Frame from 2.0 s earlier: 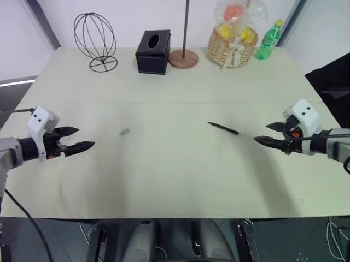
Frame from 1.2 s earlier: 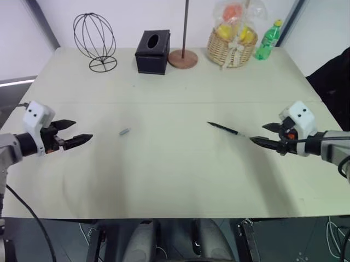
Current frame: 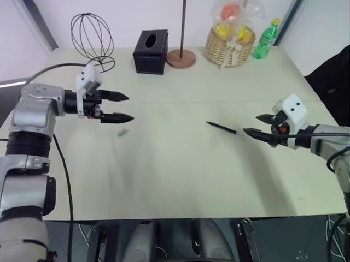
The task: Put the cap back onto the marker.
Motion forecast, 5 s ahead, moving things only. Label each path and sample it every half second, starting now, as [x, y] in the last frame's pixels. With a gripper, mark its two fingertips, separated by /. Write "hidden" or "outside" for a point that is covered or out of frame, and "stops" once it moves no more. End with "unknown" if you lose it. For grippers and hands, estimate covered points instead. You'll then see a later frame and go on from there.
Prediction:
black marker with clear barrel: [229, 130] [229, 130] [229, 130] [229, 130] [229, 130] [231, 112] [208, 121] [208, 122] [211, 124] [211, 123] [212, 117]
small gray marker cap: [124, 132] hidden hidden hidden hidden [124, 132] [124, 132] [124, 132] [124, 132] [124, 132] [127, 124]
left gripper: [129, 98]/[135, 118] [130, 104]/[136, 123] [131, 109]/[138, 129] [131, 112]/[139, 131] [129, 113]/[137, 132] [108, 117]/[119, 134] [103, 127]/[115, 141] [112, 120]/[124, 132] [121, 121]/[132, 137] [123, 122]/[134, 136] [128, 118]/[135, 127]
right gripper: [255, 117]/[243, 129] [243, 118]/[232, 130] [230, 120]/[222, 132] [218, 124]/[215, 130] [219, 126]/[217, 129] [219, 109]/[218, 114] [195, 119]/[195, 124] [195, 119]/[194, 124] [197, 120]/[197, 126] [197, 120]/[196, 124] [199, 113]/[198, 118]

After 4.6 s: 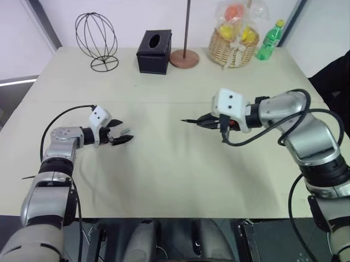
black marker with clear barrel: [211, 123] [212, 116] [210, 110] [195, 109] [193, 110] [193, 110] [192, 111] stops
small gray marker cap: [124, 132] [127, 122] [134, 114] [154, 112] [158, 110] [158, 109] [160, 107] [156, 108] [159, 112] stops
left gripper: [123, 122]/[134, 136] [129, 117]/[135, 125] [139, 113]/[140, 116] [159, 111]/[160, 116] [163, 108]/[164, 113] [163, 107]/[164, 113] [164, 106]/[165, 111] [161, 106]/[162, 111] [164, 110]/[165, 116] stops
right gripper: [197, 120]/[196, 124] [200, 112]/[198, 117] [198, 106]/[197, 111] [183, 106]/[182, 111] [181, 107]/[180, 112] stops

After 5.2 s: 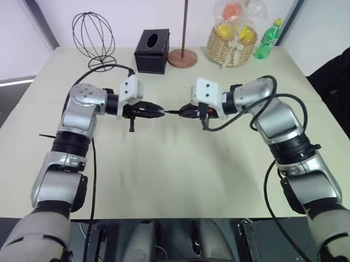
black marker with clear barrel: [190, 112] [190, 114] [191, 115] [192, 115] [192, 115] [190, 118] [190, 117] [190, 115] [191, 113] [211, 116] [254, 129]
small gray marker cap: [159, 111] [163, 113] [166, 115] [168, 115] [169, 115] [167, 118] [169, 117] [170, 116] hidden [194, 114] [236, 118]
left gripper: [164, 109]/[165, 115] [168, 112]/[169, 117] [171, 113]/[172, 118] [173, 113]/[173, 118] [174, 113]/[174, 118] [172, 116]/[173, 121] [174, 115]/[174, 120] [179, 112]/[180, 123] [187, 109]/[188, 129] [170, 104]/[172, 120] [148, 97]/[156, 108]
right gripper: [179, 110]/[178, 115] [180, 112]/[179, 117] [181, 112]/[180, 117] [182, 112]/[181, 117] [183, 113]/[182, 118] [181, 116]/[180, 121] [182, 114]/[181, 120] [182, 112]/[181, 117] [182, 110]/[181, 115] [201, 112]/[200, 117] [247, 123]/[244, 127]

